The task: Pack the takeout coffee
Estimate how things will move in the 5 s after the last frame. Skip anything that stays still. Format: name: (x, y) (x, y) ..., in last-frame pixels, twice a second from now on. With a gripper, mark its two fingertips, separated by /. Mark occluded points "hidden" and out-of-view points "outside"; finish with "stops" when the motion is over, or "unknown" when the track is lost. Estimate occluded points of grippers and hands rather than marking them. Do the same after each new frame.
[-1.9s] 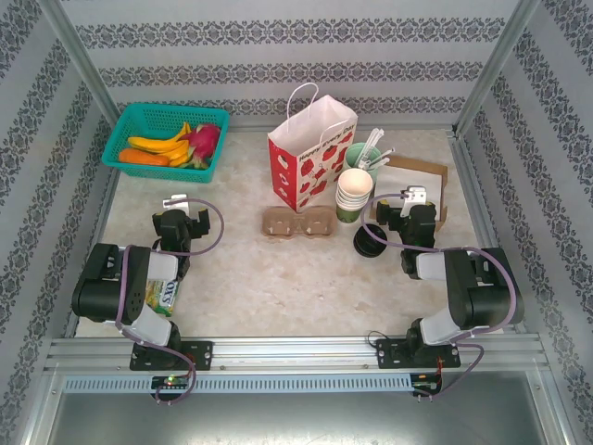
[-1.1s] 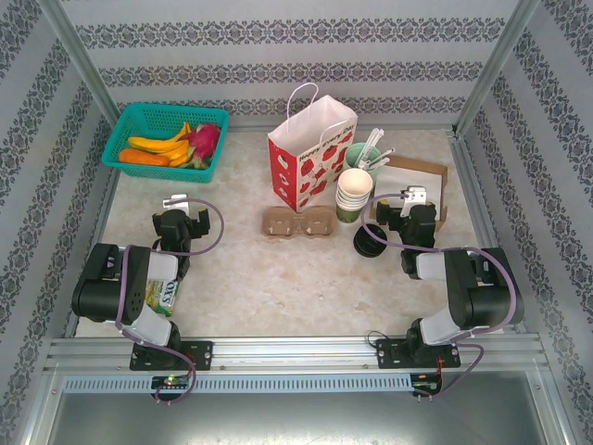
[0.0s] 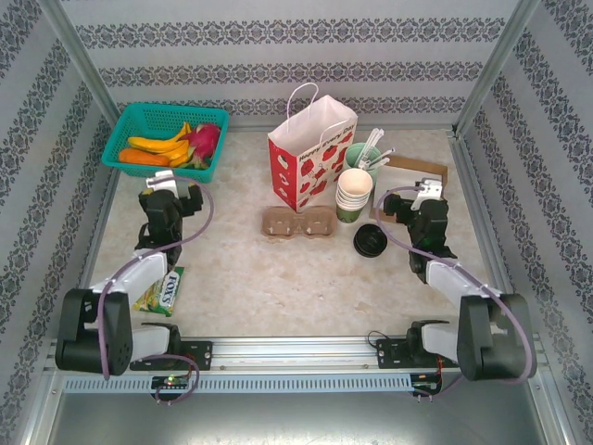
green paper cup: (354, 188) (354, 188) (354, 188) (353, 187) (353, 186) (356, 180) (359, 171) (327, 212) (299, 240) (293, 245) (291, 245)
robot's left gripper: (156, 190)/(190, 185) (188, 191)/(218, 176) (219, 204)/(243, 187) (230, 213)/(253, 195) (231, 211)/(254, 193) (231, 208)/(254, 191) (228, 211)/(252, 193) (227, 209)/(252, 193) (230, 216)/(256, 201) (237, 228)/(265, 214) (237, 229)/(265, 216)
robot's right gripper: (395, 191)/(427, 196) (390, 178)/(417, 192) (369, 184)/(390, 193) (366, 182)/(375, 184) (369, 182)/(370, 182) (370, 176)/(371, 176) (379, 167)/(380, 167) (348, 204)/(349, 204) (315, 235)/(315, 234) (308, 236)/(309, 236) (306, 238)/(308, 238)

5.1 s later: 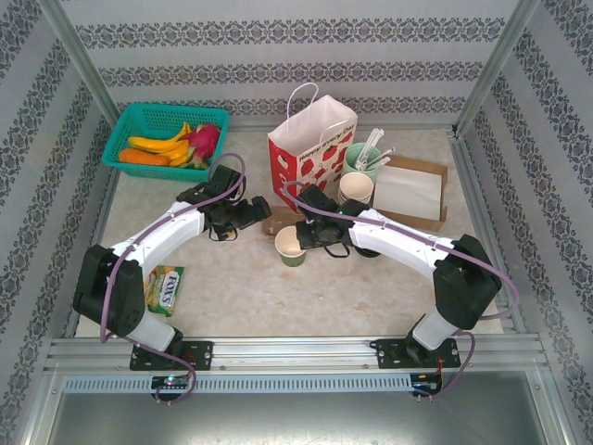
black plastic lid: (370, 239) (370, 239) (370, 239) (370, 239) (370, 239) (370, 239) (370, 238) (361, 232) (322, 198) (308, 192) (302, 192)
robot's left gripper: (237, 230)/(266, 216) (242, 222)/(269, 207) (239, 215)/(266, 199) (241, 215)/(267, 199) (240, 216)/(266, 199) (238, 218)/(264, 201) (236, 218)/(262, 201) (249, 193)/(278, 189) (285, 182)/(307, 188) (288, 180)/(303, 189) (293, 182)/(299, 185)
robot's right gripper: (305, 238)/(309, 238) (311, 228)/(326, 227) (354, 244)/(371, 244) (353, 243)/(367, 242) (354, 239)/(367, 238) (354, 241)/(362, 240) (359, 236)/(361, 235) (347, 228)/(349, 227) (313, 217)/(313, 216) (299, 214)/(299, 213) (296, 217)/(296, 216)

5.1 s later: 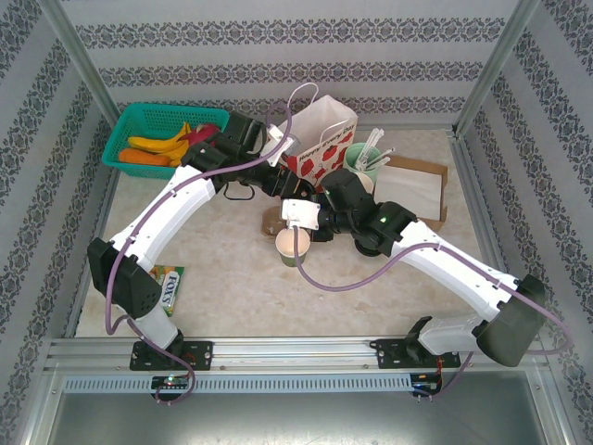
black plastic lid: (301, 192) (296, 189) (296, 163) (296, 136) (296, 120) (295, 120) (290, 131) (279, 152) (270, 169) stops
robot's left gripper: (294, 182)/(298, 185) (292, 174)/(294, 175) (278, 138)/(280, 137) (275, 127)/(275, 125) (280, 126)/(280, 125) (279, 129)/(282, 124) (241, 135)/(259, 121) (214, 135)/(239, 122) (210, 133)/(242, 132) (234, 157)/(259, 162) (247, 165)/(261, 170)
robot's right gripper: (296, 217)/(296, 216) (300, 196)/(313, 175) (315, 147)/(339, 155) (291, 129)/(306, 135) (291, 126)/(297, 129) (291, 128)/(295, 129) (298, 133)/(304, 131) (273, 165)/(277, 157) (274, 172)/(271, 168) (269, 168)/(266, 166) (268, 169)/(265, 167)

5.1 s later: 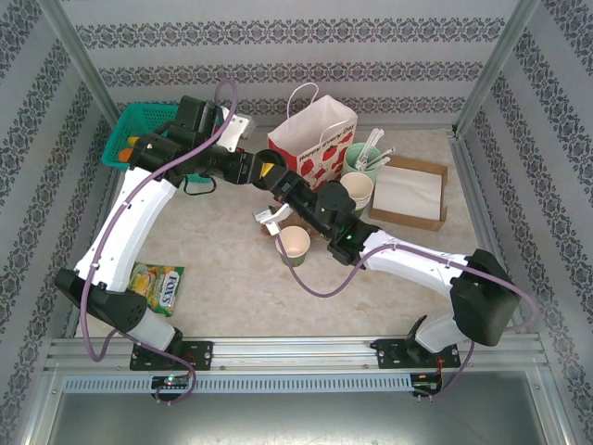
black plastic lid: (268, 169) (267, 172) (267, 174) (265, 173) (251, 162) (254, 177) (262, 199) (275, 217) (285, 230) (287, 235) (289, 237)
robot's left gripper: (248, 165)/(261, 170) (251, 168)/(255, 170) (253, 170)/(254, 170) (250, 170)/(250, 170) (235, 157)/(236, 157) (237, 165)/(238, 165) (250, 199)/(250, 199) (260, 216)/(260, 216) (272, 230)/(272, 230) (274, 234)/(274, 234) (277, 233)/(277, 233)
robot's right gripper: (268, 169)/(265, 167) (266, 173)/(263, 170) (267, 174)/(263, 172) (265, 176)/(262, 173) (276, 188)/(266, 168) (279, 190)/(310, 160) (315, 184)/(346, 188) (307, 211)/(330, 222) (305, 220)/(324, 233) (298, 224)/(317, 237) (293, 228)/(311, 241)

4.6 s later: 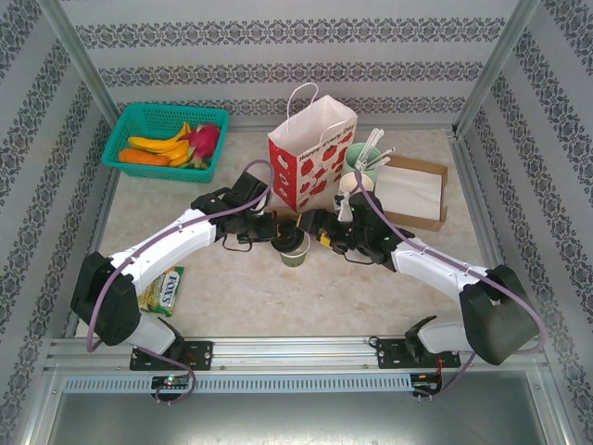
robot's right gripper: (298, 224)/(316, 238) (292, 227)/(311, 241) (290, 227)/(308, 240) (289, 228)/(308, 241) (299, 228)/(319, 238) (311, 239)/(321, 244) stops

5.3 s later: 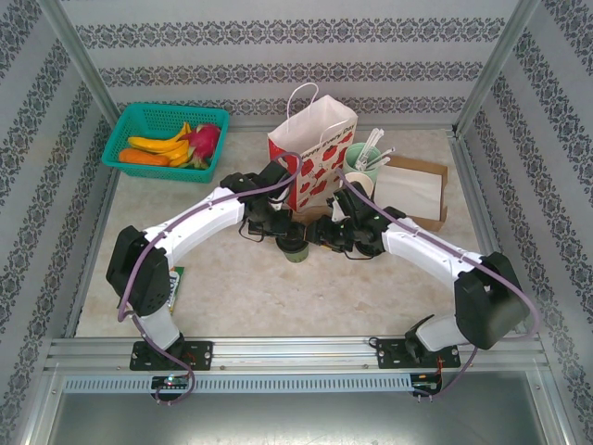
black plastic lid: (292, 236) (297, 241) (297, 243) (297, 246) (297, 247) (297, 248) (298, 249) (298, 246) stops
robot's right gripper: (306, 239)/(317, 243) (309, 232)/(316, 236) (313, 229)/(321, 232) (311, 235)/(318, 239) (309, 236)/(316, 239) (297, 230)/(305, 233) (292, 230)/(299, 233) (302, 228)/(317, 231) (306, 254)/(329, 251) (303, 257)/(320, 253) (301, 255)/(316, 252)

